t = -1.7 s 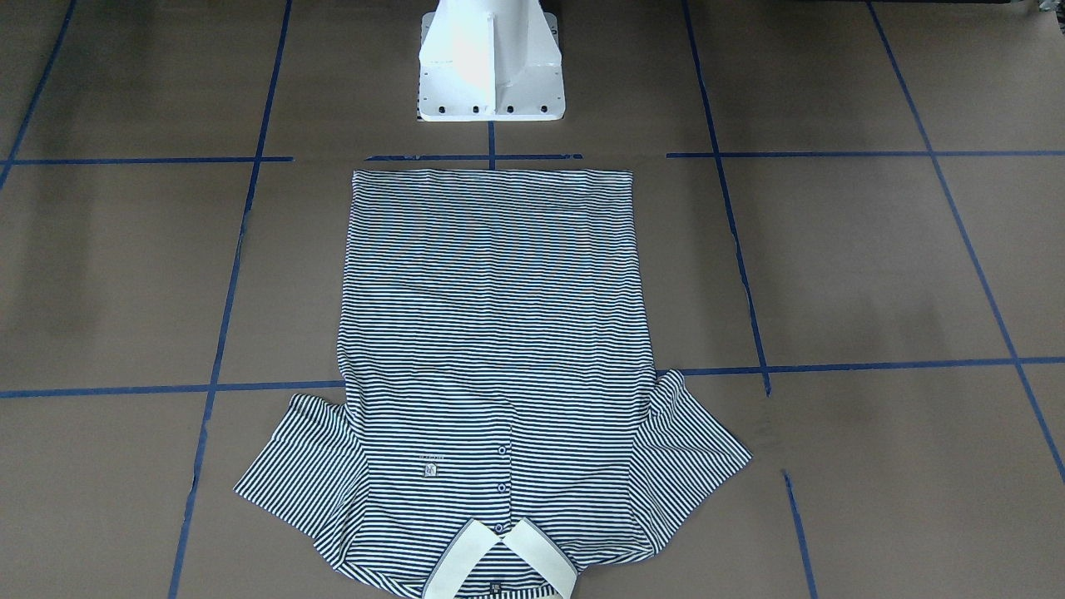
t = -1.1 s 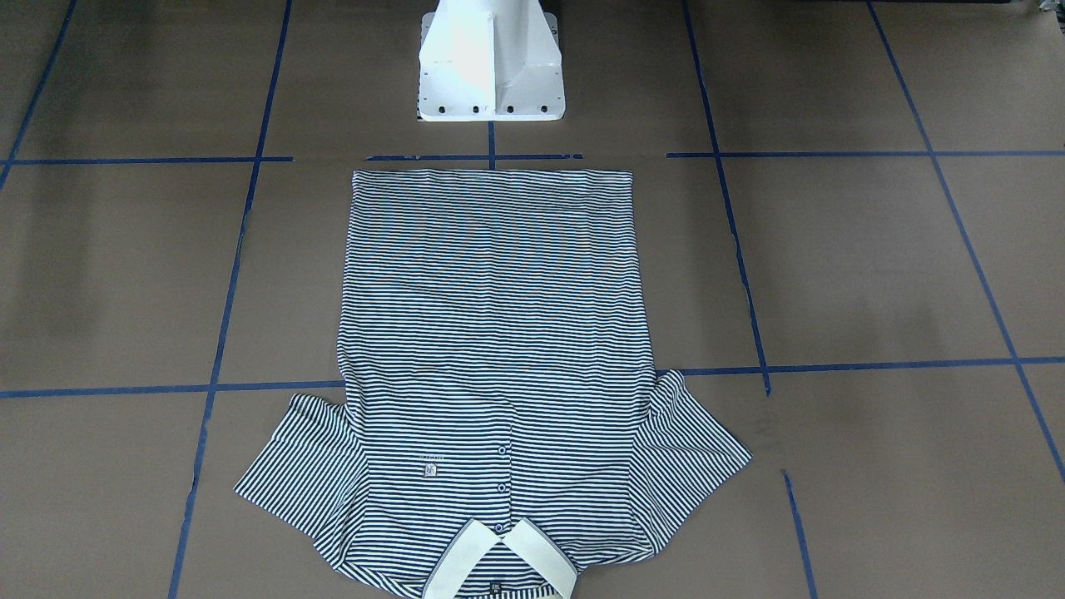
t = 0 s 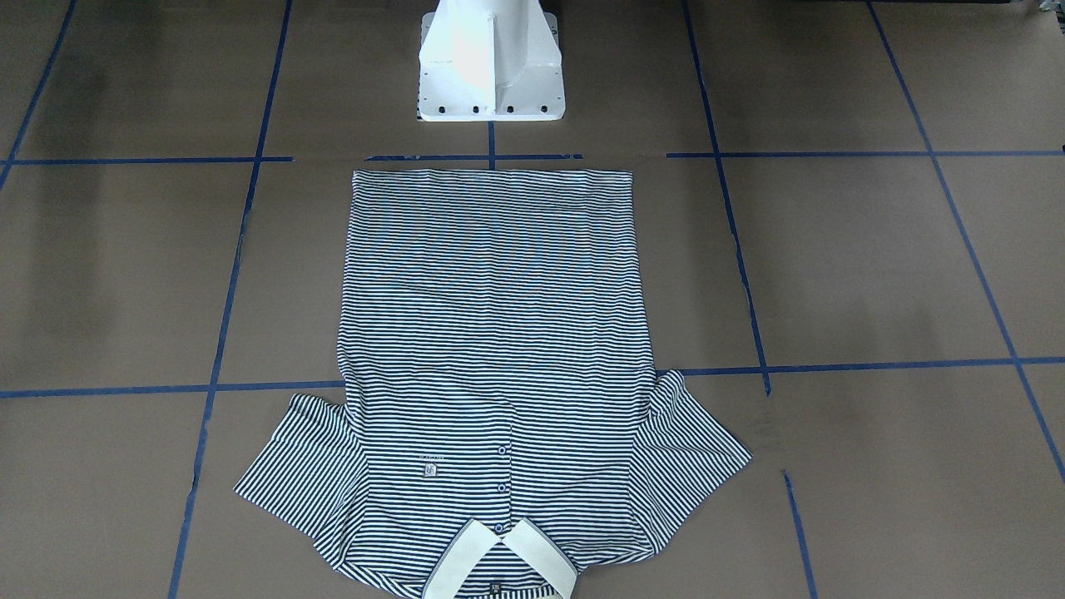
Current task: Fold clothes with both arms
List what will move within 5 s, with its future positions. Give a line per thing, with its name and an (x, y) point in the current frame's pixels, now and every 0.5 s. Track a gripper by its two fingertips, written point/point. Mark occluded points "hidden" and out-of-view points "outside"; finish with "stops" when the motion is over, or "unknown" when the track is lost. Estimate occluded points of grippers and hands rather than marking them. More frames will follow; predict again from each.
robot's left gripper: outside outside/(1058, 157) outside/(1049, 154) stops
robot's right gripper: outside (34, 300)/outside (203, 410)/(142, 411) (270, 470)/(218, 456) (261, 489)/(216, 474) (264, 492)/(223, 478) (261, 493)/(230, 482) (259, 493)/(229, 482) (255, 492)/(234, 484) (256, 489)/(256, 489) (325, 468)/(325, 468)

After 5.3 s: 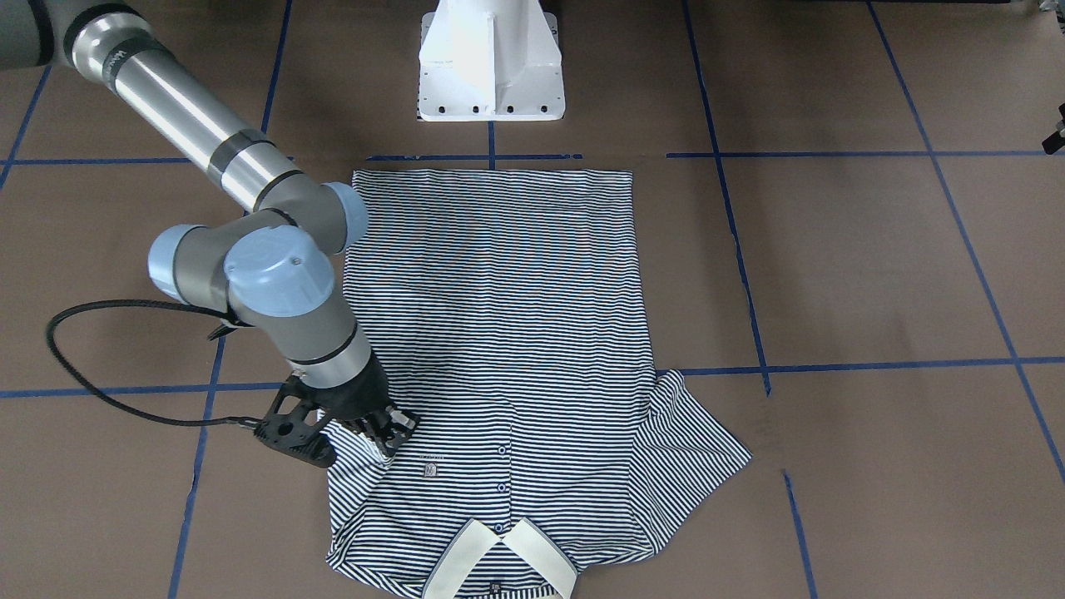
robot's left gripper: outside/(1050, 154) outside/(1050, 154) outside/(1050, 155) outside/(1059, 176) (1014, 253)/(961, 246) (849, 345)/(792, 350) (782, 429)/(727, 438) (765, 452)/(720, 460) (762, 455)/(723, 462) (756, 456)/(728, 462) (753, 456)/(730, 460)
robot's right gripper: (393, 452)/(393, 452) (423, 465)/(423, 465) (408, 484)/(408, 484) (447, 490)/(412, 475) (448, 423)/(388, 407) (363, 359)/(309, 349) (313, 323)/(262, 314) stops

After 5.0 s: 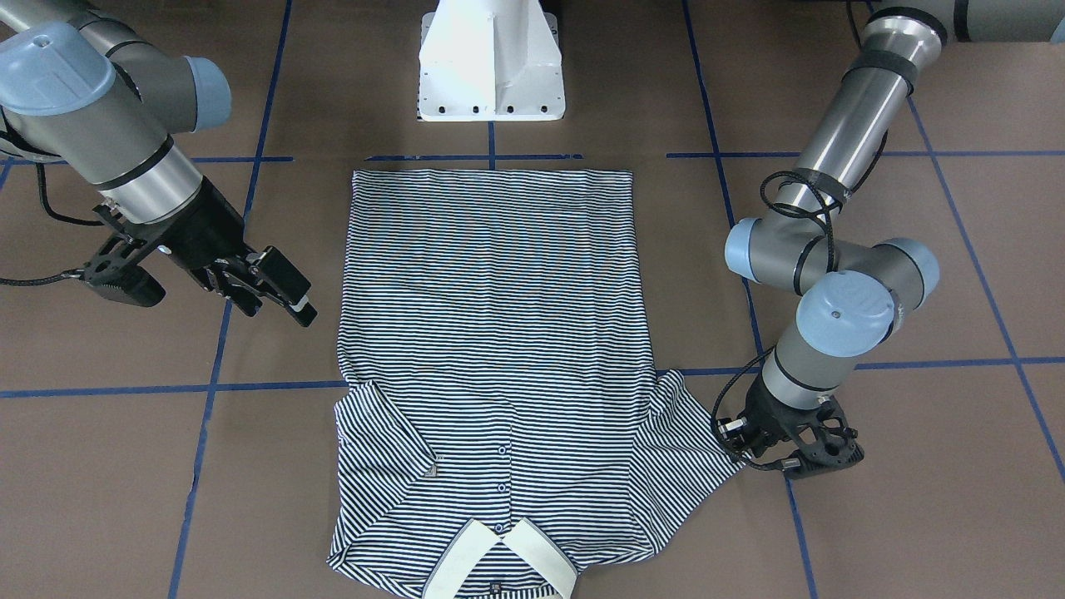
robot's left gripper: (753, 456)/(730, 460) (749, 457)/(734, 459) (721, 462)/(720, 462) (645, 463)/(645, 463) (597, 457)/(597, 457) (589, 453)/(585, 454) (583, 381)/(543, 389) (610, 303)/(572, 304) (615, 298)/(577, 298) (618, 301)/(580, 301) (623, 302)/(586, 303)
robot's right gripper: (311, 322)/(260, 313) (311, 321)/(260, 313) (309, 322)/(259, 313) (308, 322)/(257, 313) (305, 323)/(255, 313) (315, 320)/(265, 310) (399, 254)/(353, 244) (406, 184)/(367, 171) (382, 184)/(351, 169) stops

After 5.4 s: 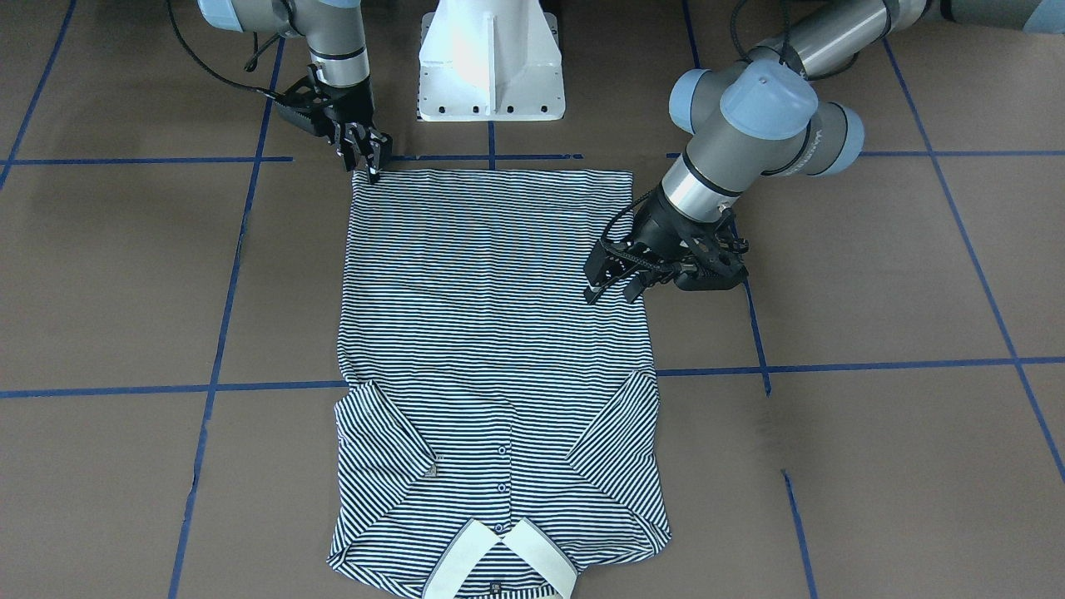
robot's left gripper: (624, 302)/(587, 303) (625, 301)/(588, 301) (628, 301)/(592, 302) (633, 297)/(595, 298) (610, 229)/(573, 232) (647, 182)/(614, 190) (649, 171)/(619, 179) (641, 172)/(613, 179) (641, 176)/(615, 183) (630, 179)/(624, 180) (615, 165)/(615, 165)
robot's right gripper: (375, 183)/(352, 170) (370, 183)/(354, 174) (369, 178)/(360, 173) (367, 173)/(366, 173) (373, 162)/(372, 161) (374, 159)/(374, 158) (374, 159)/(373, 159) (373, 159)/(372, 159) (374, 159)/(373, 158) stops

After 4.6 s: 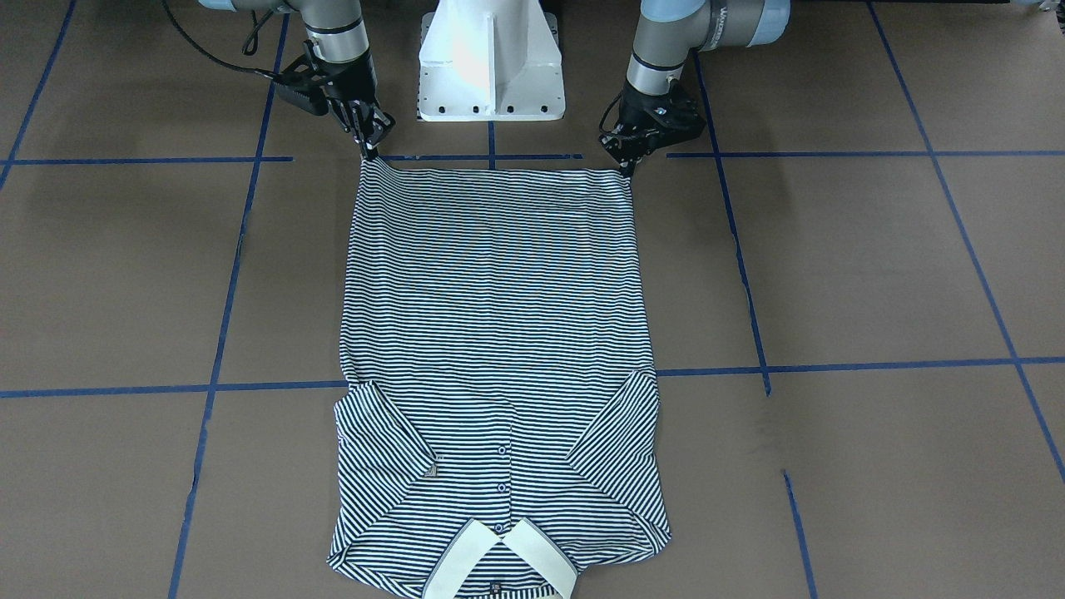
striped polo shirt: (498, 388) (490, 364) (483, 340) (481, 355) (481, 380) (480, 396) (479, 408) stops
robot's left gripper: (626, 178)/(624, 179) (613, 159)/(613, 159) (601, 116)/(601, 116) (596, 120)/(596, 120) (619, 243)/(619, 243) (640, 366)/(639, 366) (649, 423)/(649, 424) (652, 438)/(652, 438) (651, 442)/(648, 443) (669, 433)/(656, 437) (664, 419)/(645, 424)
robot's right gripper: (373, 159)/(372, 158) (373, 144)/(372, 144) (359, 103)/(358, 102) (347, 133)/(346, 133) (343, 239)/(342, 238) (307, 362)/(305, 362) (307, 441)/(306, 440) (303, 462)/(302, 461) (319, 462)/(317, 461) (332, 459)/(318, 449) (337, 354)/(319, 343)

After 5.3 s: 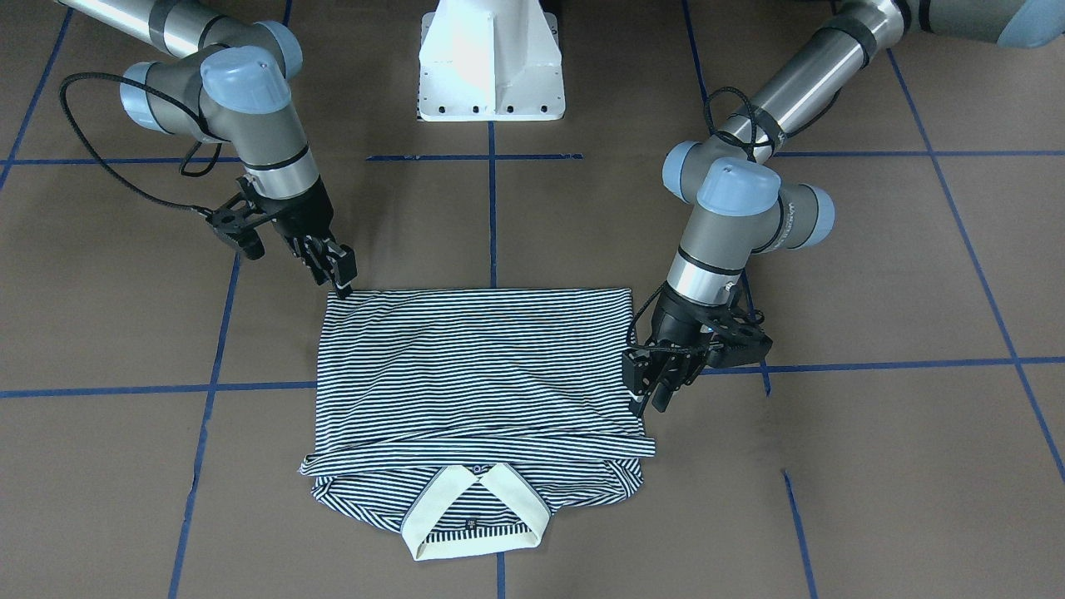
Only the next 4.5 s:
striped polo shirt: (479, 413) (479, 413) (479, 413) (479, 412) (478, 410) (463, 377) (437, 319) (411, 260) (404, 246) (404, 246)
robot's left gripper: (656, 413)/(634, 418) (646, 408)/(624, 411) (642, 404)/(620, 408) (643, 404)/(620, 407) (642, 403)/(619, 406) (625, 390)/(599, 391) (599, 354)/(563, 353) (590, 278)/(553, 281) (586, 211)/(552, 217) (593, 218)/(562, 226)
robot's right gripper: (347, 299)/(327, 286) (346, 294)/(325, 279) (349, 306)/(329, 291) (343, 307)/(331, 297) (341, 299)/(340, 299) (339, 198)/(339, 198) (347, 93)/(345, 92) (354, 101)/(326, 88) (351, 146)/(312, 126) (350, 160)/(311, 140)

